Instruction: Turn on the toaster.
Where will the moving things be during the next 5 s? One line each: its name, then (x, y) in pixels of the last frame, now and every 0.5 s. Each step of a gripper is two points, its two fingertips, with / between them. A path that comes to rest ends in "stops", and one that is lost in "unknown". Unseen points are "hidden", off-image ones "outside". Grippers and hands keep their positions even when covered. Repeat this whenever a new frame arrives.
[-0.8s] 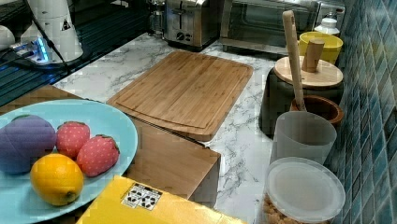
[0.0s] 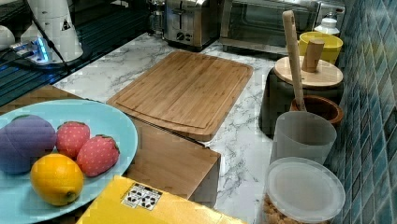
black toaster lever: (178, 12) (178, 12) (178, 12) (178, 12) (178, 12) (178, 12) (178, 12) (178, 13) (178, 19) (179, 23) (179, 24)
black robot gripper: outside outside outside (174, 2)/(177, 2) (174, 3)/(177, 3) (174, 5)/(178, 5) (176, 7)/(179, 7) (177, 10)/(180, 10) (177, 16)/(180, 16) (177, 19)/(180, 19) (178, 21)/(181, 21)

